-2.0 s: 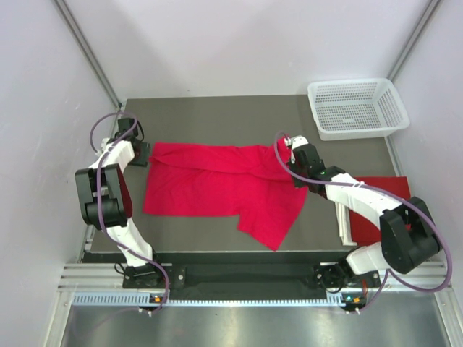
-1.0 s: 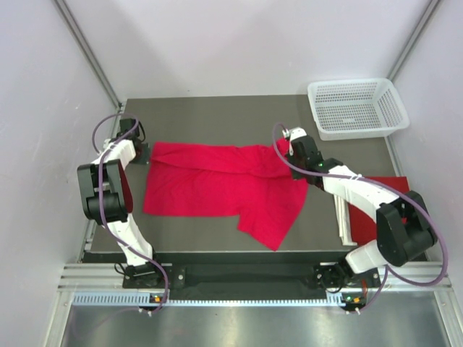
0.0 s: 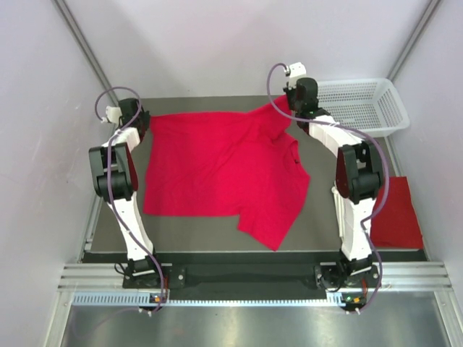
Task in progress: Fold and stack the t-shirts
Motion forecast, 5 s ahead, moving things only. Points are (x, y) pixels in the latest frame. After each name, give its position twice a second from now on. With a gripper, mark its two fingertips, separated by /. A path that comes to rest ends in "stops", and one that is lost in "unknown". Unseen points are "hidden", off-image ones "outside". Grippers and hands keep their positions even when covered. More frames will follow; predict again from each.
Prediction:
bright red t-shirt: (230, 168) (228, 165) (226, 161) (227, 165) (228, 172) (228, 175) stops
robot's left gripper: (147, 116)/(147, 116) (144, 113)/(144, 113) (142, 110)/(142, 110) (143, 125)/(143, 125) (142, 136)/(142, 136) (145, 153)/(145, 153) (141, 152)/(141, 152) (143, 163)/(143, 163) (143, 163)/(143, 163) (139, 160)/(146, 151) (152, 158)/(158, 150)
robot's right gripper: (293, 95)/(293, 95) (287, 87)/(287, 87) (285, 83)/(285, 83) (290, 102)/(290, 102) (296, 120)/(296, 120) (295, 146)/(295, 146) (297, 146)/(297, 146) (297, 151)/(297, 151) (297, 161)/(297, 161) (293, 155)/(298, 152) (282, 146)/(287, 144)

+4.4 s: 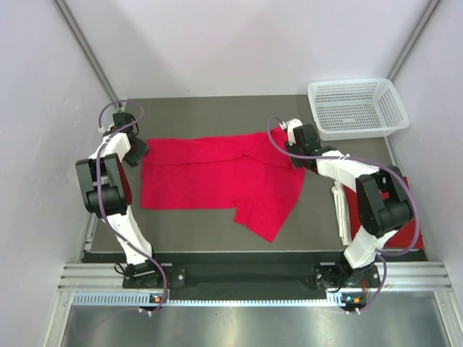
robot's left gripper: (137, 164)/(145, 156) (153, 158)/(159, 151) (150, 157)/(157, 149) (159, 155)/(167, 148) (167, 154)/(175, 148) (227, 164)/(235, 160) (239, 167)/(247, 164) (244, 166)/(250, 164) (248, 165)/(248, 165) (248, 162)/(248, 162) (245, 166)/(245, 166)
robot's right gripper: (295, 160)/(300, 157) (284, 142)/(289, 140) (275, 162)/(280, 159) (271, 175)/(275, 171) (284, 153)/(290, 152) (291, 163)/(294, 164) (290, 171)/(293, 173) (288, 170)/(291, 172) (290, 171)/(290, 171) (292, 169)/(292, 169) (293, 173)/(293, 173)

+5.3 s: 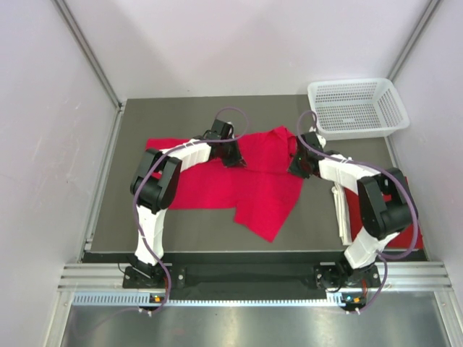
robot's left gripper: (246, 165)/(246, 165) (246, 165)/(246, 165) (246, 165)/(246, 165) (246, 165)/(246, 165) (246, 167)/(246, 167) (243, 170)/(243, 170) (238, 164)/(245, 161) (204, 143)/(211, 139) (190, 147)/(196, 144) (187, 146)/(193, 143) (181, 146)/(187, 142)
robot's right gripper: (289, 171)/(291, 172) (287, 170)/(290, 171) (288, 170)/(288, 170) (290, 168)/(290, 168) (293, 168)/(293, 168) (289, 180)/(289, 180) (292, 163)/(300, 166) (285, 137)/(293, 137) (284, 133)/(292, 133) (288, 132)/(288, 132) (300, 134)/(300, 134)

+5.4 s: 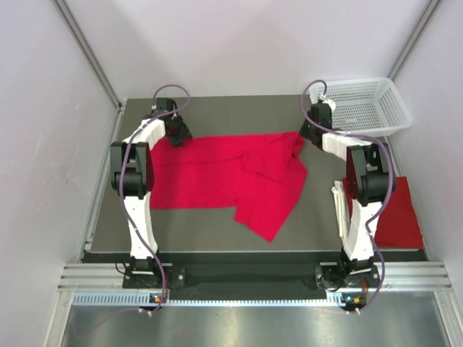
robot's left gripper: (185, 144)/(192, 140) (185, 144)/(193, 139) (158, 181)/(165, 174) (142, 197)/(149, 187) (142, 199)/(148, 189) (139, 198)/(144, 187) (134, 202)/(139, 191) (140, 210)/(144, 200) (145, 200)/(147, 194) (143, 191)/(146, 184) (142, 205)/(148, 194)
robot's right gripper: (301, 130)/(303, 131) (292, 138)/(297, 140) (261, 216)/(267, 220) (263, 235)/(269, 239) (270, 236)/(276, 241) (272, 239)/(272, 239) (271, 226)/(271, 226) (266, 217)/(266, 217) stops

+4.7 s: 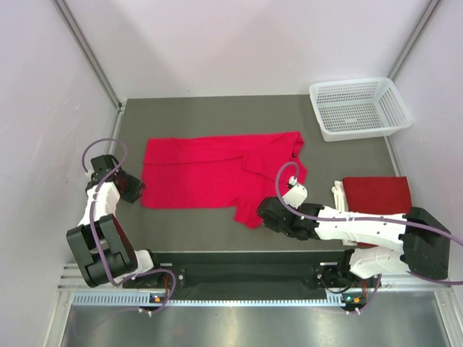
robot's left gripper: (141, 194)/(145, 188) (141, 205)/(146, 197) (134, 205)/(141, 195) (146, 200)/(146, 200) (152, 187)/(156, 185) (140, 184)/(147, 180) (142, 197)/(146, 192) (150, 194)/(154, 189) (152, 195)/(156, 190) (144, 191)/(147, 187) (151, 198)/(154, 194)
robot's right gripper: (265, 217)/(265, 217) (265, 217)/(265, 217) (265, 217)/(265, 217) (269, 219)/(269, 219) (270, 219)/(270, 219) (271, 218)/(271, 218) (273, 219)/(273, 219) stops

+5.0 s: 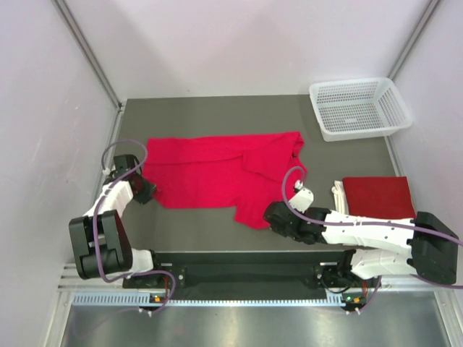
robot's left gripper: (152, 197)/(155, 193) (154, 197)/(157, 193) (155, 196)/(158, 192) (153, 191)/(156, 188) (154, 191)/(156, 189) (156, 195)/(159, 192) (155, 194)/(155, 194) (142, 197)/(142, 197) (132, 204)/(132, 204) (125, 209)/(137, 199) (128, 209)/(136, 196)
robot's right gripper: (272, 222)/(272, 222) (271, 220)/(271, 220) (271, 220)/(271, 220) (271, 220)/(271, 220) (271, 220)/(271, 220) (272, 219)/(272, 219) (273, 219)/(273, 219) (275, 219)/(275, 219) (282, 219)/(282, 219) (287, 221)/(287, 221) (297, 221)/(297, 221)

